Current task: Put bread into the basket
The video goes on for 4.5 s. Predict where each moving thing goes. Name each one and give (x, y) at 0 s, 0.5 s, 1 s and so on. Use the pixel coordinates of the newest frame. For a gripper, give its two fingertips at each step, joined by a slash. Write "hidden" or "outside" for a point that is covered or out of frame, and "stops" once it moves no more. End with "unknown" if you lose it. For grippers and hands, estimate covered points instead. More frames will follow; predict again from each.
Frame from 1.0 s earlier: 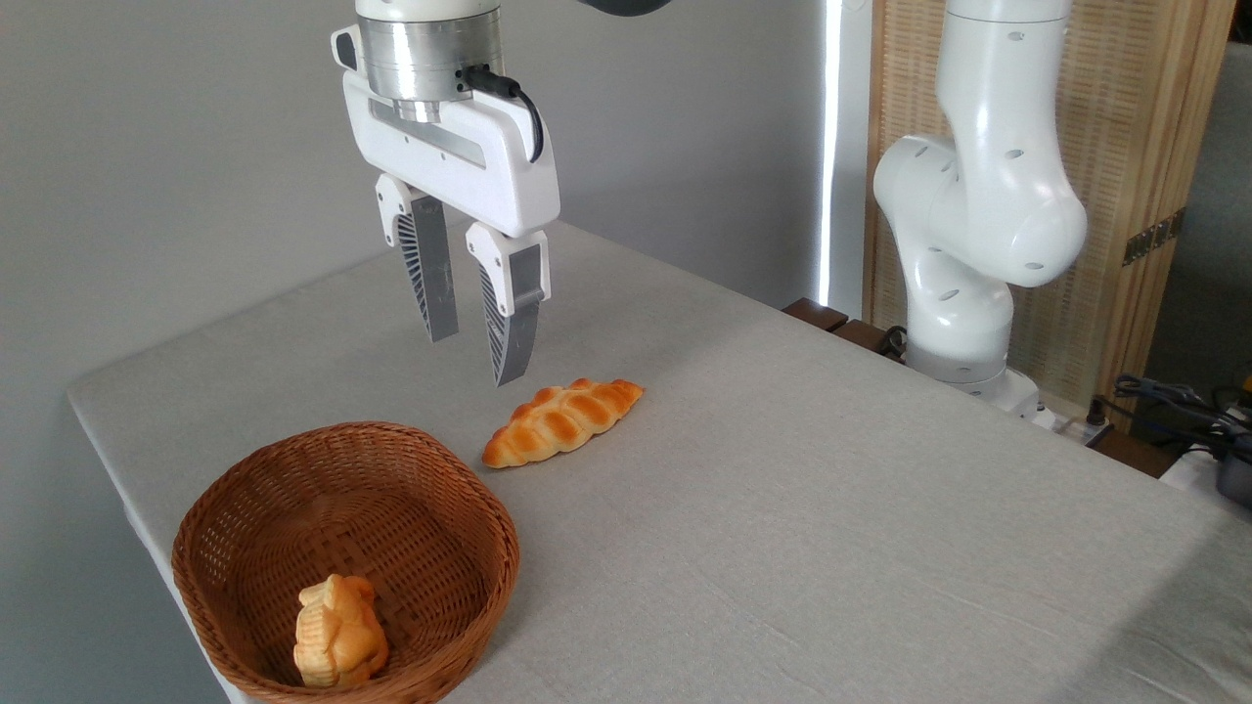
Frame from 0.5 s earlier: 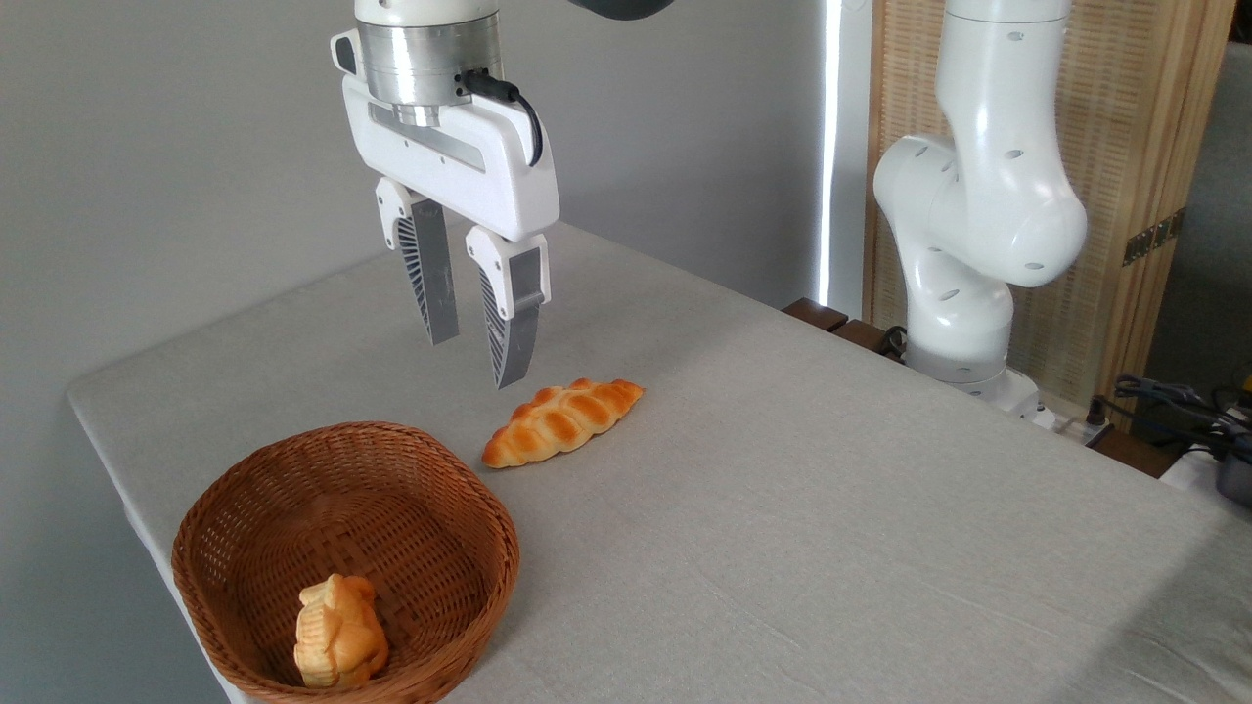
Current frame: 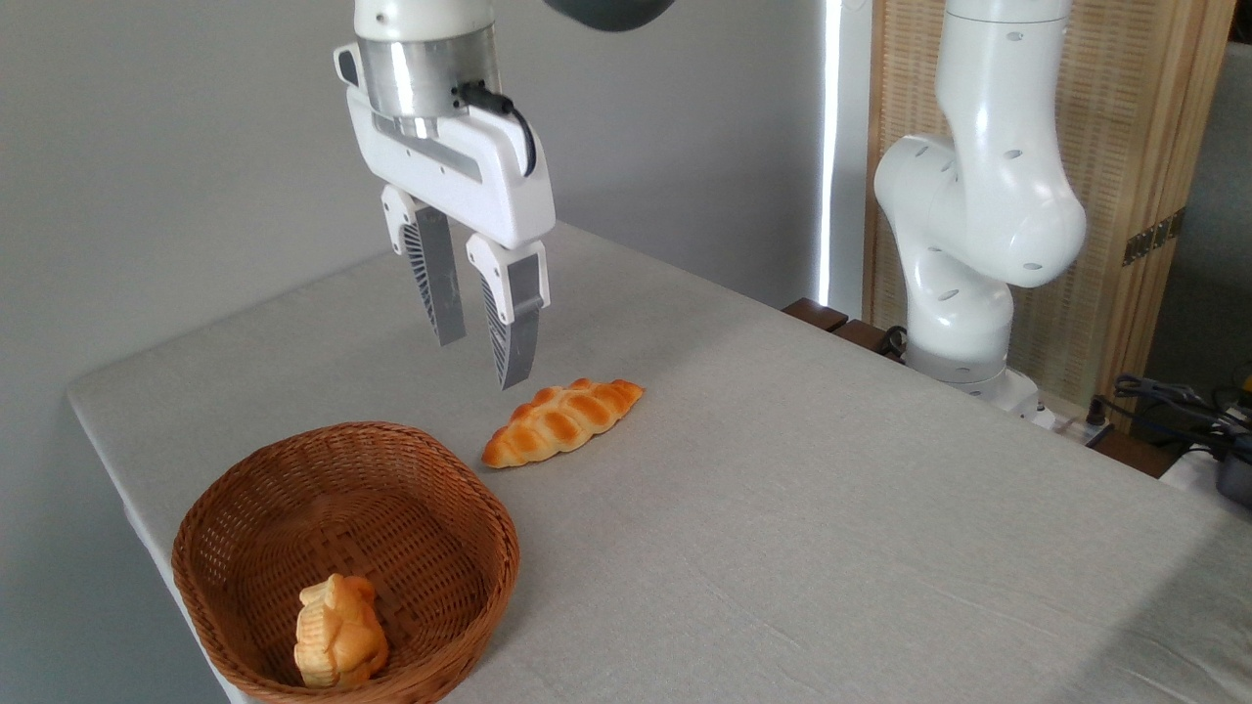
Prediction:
long golden croissant: (561, 420) (561, 420) (561, 420) (563, 421) (565, 422) (551, 401) (473, 374) (357, 413) (336, 531) (335, 534)
robot gripper: (452, 340)/(514, 385) (509, 356)/(558, 397) (536, 385)/(575, 424) (540, 395)/(573, 428) (544, 405)/(570, 431) (532, 385)/(556, 409) (460, 355)/(484, 379) (348, 370)/(376, 401) (323, 389)/(361, 440) (323, 389)/(364, 442)

